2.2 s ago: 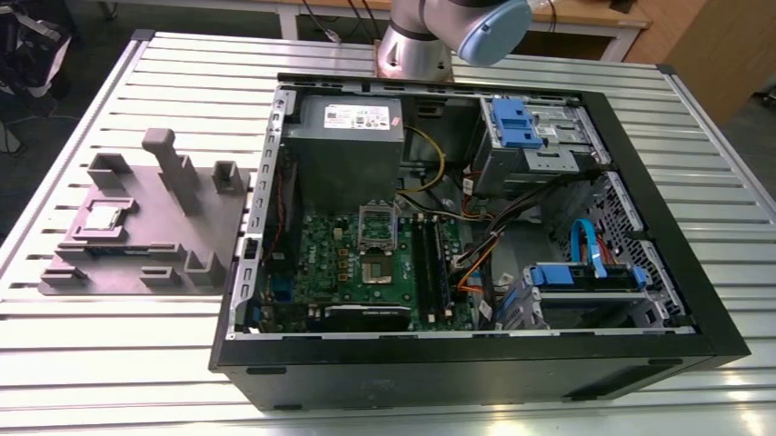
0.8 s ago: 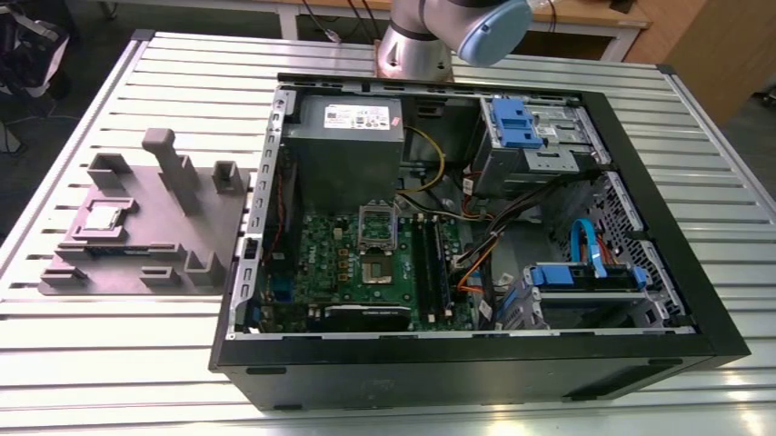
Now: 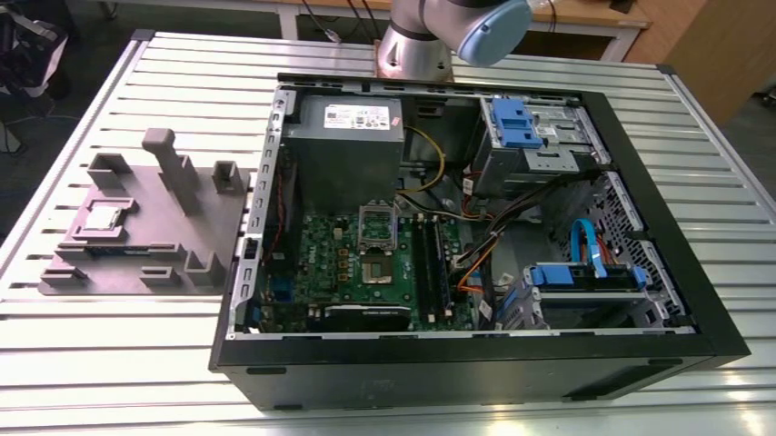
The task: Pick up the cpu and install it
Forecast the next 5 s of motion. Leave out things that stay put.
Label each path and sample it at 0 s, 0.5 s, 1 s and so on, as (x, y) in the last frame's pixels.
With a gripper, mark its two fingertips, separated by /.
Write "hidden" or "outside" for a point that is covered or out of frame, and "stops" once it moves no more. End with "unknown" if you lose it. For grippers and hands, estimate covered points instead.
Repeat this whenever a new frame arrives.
gripper: (46, 119)/(46, 119) (45, 119)/(44, 119) (42, 119)/(42, 119) (40, 119)/(40, 119) (37, 119)/(37, 119) (33, 119)/(33, 119) (33, 119)/(33, 119) (33, 119)/(32, 119) (34, 119)/(31, 119) (43, 120)/(21, 118) (53, 120)/(9, 116)

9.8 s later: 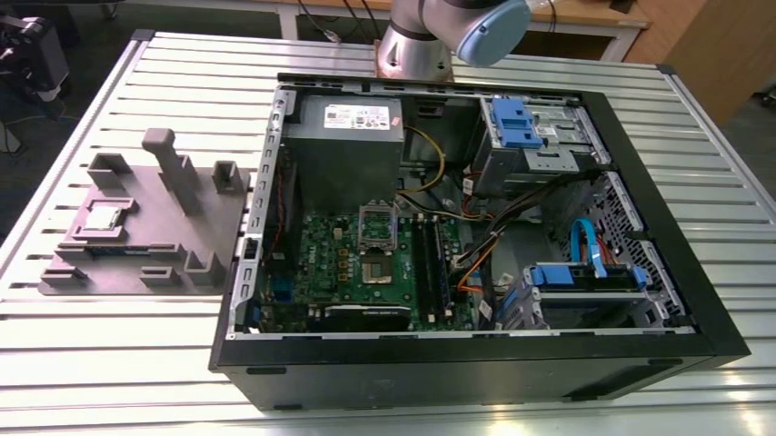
gripper: (58, 123)/(8, 120) (60, 122)/(10, 119) (61, 122)/(11, 119) (62, 123)/(13, 120) (64, 125)/(14, 121) (64, 126)/(15, 123) (66, 127)/(17, 124) (68, 129)/(19, 126) (70, 132)/(21, 131) stops

